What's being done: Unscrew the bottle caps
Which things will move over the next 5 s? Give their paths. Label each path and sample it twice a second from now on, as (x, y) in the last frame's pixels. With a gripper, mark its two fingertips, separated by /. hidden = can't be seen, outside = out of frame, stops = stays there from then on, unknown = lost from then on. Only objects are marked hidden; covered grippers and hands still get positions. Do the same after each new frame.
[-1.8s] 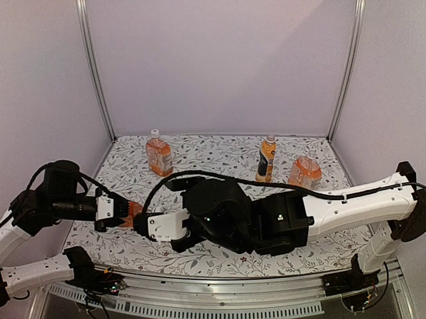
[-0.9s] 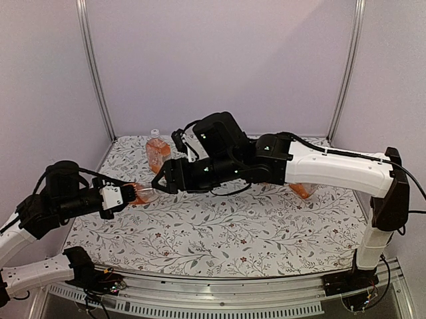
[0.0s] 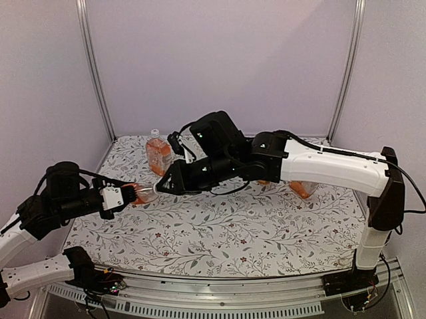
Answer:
clear bottle with orange label: (134, 194) (131, 208) (135, 190) (138, 198) (136, 197) (137, 208) (137, 211) (137, 213) (152, 208) (201, 171) (215, 170)
white bottle cap: (158, 189) hidden hidden hidden hidden (224, 216) stops
robot's left gripper: (134, 185)/(136, 196) (136, 198)/(137, 210) (133, 180)/(138, 191) (135, 190)/(140, 198) (132, 191)/(136, 198) (136, 200)/(137, 208) (136, 203)/(135, 212) (136, 204)/(136, 213) (135, 193)/(137, 217) (128, 185)/(138, 205) (127, 185)/(137, 205)
robot's right gripper: (158, 190)/(165, 190) (173, 216)/(175, 206) (224, 178)/(230, 174) (223, 219)/(229, 215) (214, 224)/(236, 212) (170, 194)/(183, 179) (123, 192)/(129, 175) (126, 188)/(129, 182) (137, 190)/(141, 185) (206, 133)/(214, 131) (222, 145)/(229, 144)

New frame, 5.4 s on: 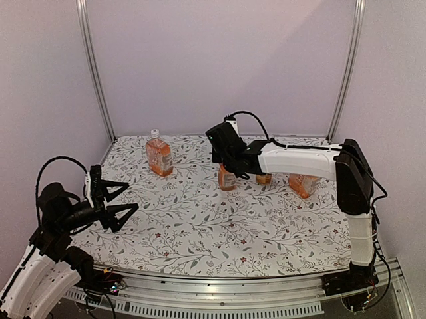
clear bottle with orange label: (159, 155) (159, 155) (159, 155) (159, 155) (159, 155) (159, 155) (159, 155) (158, 156) (146, 142) (132, 154) (131, 163)
white bottle cap: (155, 133) (155, 133) (155, 133) (155, 133) (155, 133) (155, 133) (155, 133) (153, 133) (137, 117) (119, 120) (115, 126)
robot's left gripper: (128, 185)/(137, 205) (128, 185)/(137, 205) (127, 184)/(137, 204) (125, 145)/(139, 162) (146, 123)/(159, 138) (149, 119)/(163, 130) (150, 130)/(160, 138) (156, 130)/(159, 132) (143, 117)/(147, 119) (121, 118)/(125, 121) (121, 129)/(125, 131)
robot's right gripper: (223, 146)/(230, 147) (214, 148)/(238, 148) (206, 134)/(234, 128) (195, 115)/(215, 112) (210, 137)/(232, 132) (212, 139)/(236, 136) (211, 140)/(236, 137) (213, 141)/(238, 137) (208, 143)/(235, 136) (134, 154)/(165, 139) (131, 168)/(151, 157)

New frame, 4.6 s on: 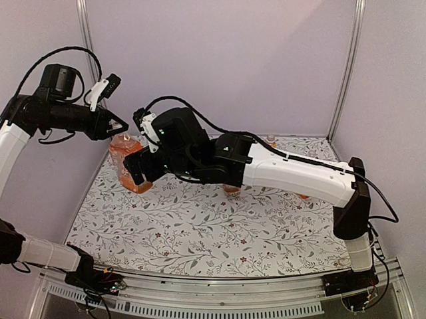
clear bottle with orange label: (130, 161) (132, 163) (144, 168) (156, 173) (142, 130) (121, 135) (109, 140) (124, 160) (124, 173) (124, 178) (122, 181)
white bottle cap: (116, 125) (115, 127) (120, 134) (125, 141) (103, 78) (80, 85) (70, 93) (116, 131) (125, 150) (126, 156) (128, 156)
robot's left gripper: (121, 124)/(126, 127) (121, 127)/(125, 130) (101, 100)/(111, 119) (108, 152)/(117, 178) (115, 144)/(108, 168) (126, 129)/(111, 151) (115, 131)/(111, 142) (122, 152)/(126, 165) (124, 164)/(127, 178) (126, 168)/(128, 182) (120, 164)/(124, 197)
robot's right gripper: (126, 163)/(156, 147) (132, 168)/(145, 160) (134, 175)/(141, 170) (147, 156)/(154, 151) (143, 105)/(150, 100) (120, 113)/(127, 106) (119, 137)/(141, 117) (145, 128)/(178, 100) (126, 170)/(142, 140) (120, 166)/(128, 151) (122, 177)/(128, 168)

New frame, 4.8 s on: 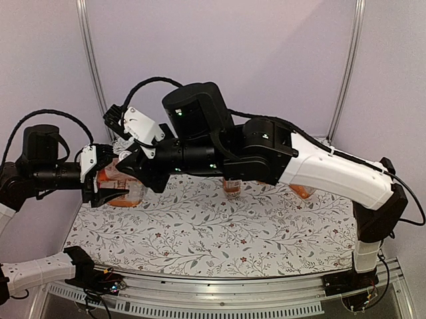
clear bottle with orange label: (122, 181) (123, 181) (124, 175) (123, 159) (123, 152) (117, 166) (112, 203) (112, 211) (121, 184) (123, 171) (122, 195)
white bottle cap: (125, 158) (135, 152) (144, 148) (151, 144) (151, 143) (145, 159) (139, 202) hidden (154, 165) (152, 163) (150, 193)
robot's left gripper: (123, 160)/(128, 191) (123, 169)/(125, 197) (122, 165)/(125, 181) (118, 144)/(123, 160) (116, 141)/(122, 157) (115, 156)/(119, 173) (118, 213)/(113, 231) (121, 201)/(118, 219) (123, 167)/(126, 184) (121, 159)/(126, 175) (123, 176)/(125, 193)
robot's right gripper: (119, 166)/(125, 157) (127, 164)/(133, 155) (129, 158)/(152, 138) (148, 133)/(173, 133) (147, 146)/(155, 147) (142, 167)/(149, 162) (140, 234)/(135, 220) (146, 226)/(138, 179) (141, 162)/(166, 143) (145, 165)/(157, 165) (150, 189)/(155, 185)

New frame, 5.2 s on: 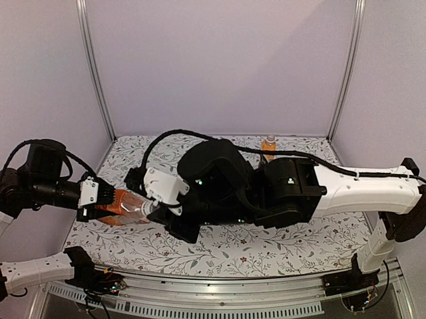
clear bottle with orange label: (122, 207) (116, 233) (122, 225) (125, 198) (126, 188) (127, 195) (128, 202) (130, 208) (140, 207) (179, 179) (196, 179)
white bottle cap: (149, 209) (143, 238) (187, 209) hidden hidden hidden hidden (230, 238) stops
robot's left gripper: (124, 196)/(123, 213) (122, 222)/(117, 238) (123, 215)/(120, 231) (122, 178)/(128, 189) (125, 187)/(130, 195) (125, 186)/(129, 195) (131, 198)/(132, 209) (131, 200)/(131, 211) (131, 191)/(131, 216) (105, 173)/(125, 183) (103, 173)/(124, 183)
robot's right gripper: (149, 217)/(153, 209) (153, 239)/(148, 231) (186, 217)/(185, 208) (234, 200)/(240, 196) (233, 240)/(239, 237) (212, 242)/(232, 231) (143, 157)/(161, 134) (113, 184)/(127, 168) (119, 181)/(123, 177) (175, 143)/(183, 140) (186, 161)/(193, 159)

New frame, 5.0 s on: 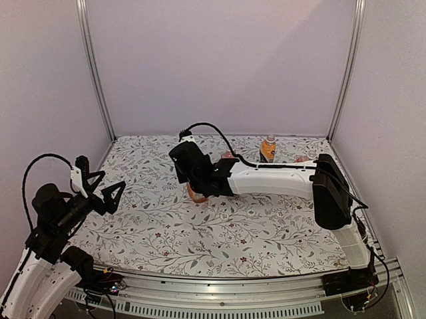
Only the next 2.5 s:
robot's left gripper: (104, 173)/(124, 183) (106, 174)/(126, 185) (107, 174)/(126, 185) (98, 171)/(119, 180) (90, 171)/(113, 176) (87, 172)/(110, 176)
robot's right gripper: (186, 161)/(193, 159) (177, 166)/(203, 160) (174, 155)/(202, 144) (302, 110)/(330, 114) (341, 187)/(364, 198) (348, 195)/(368, 211)

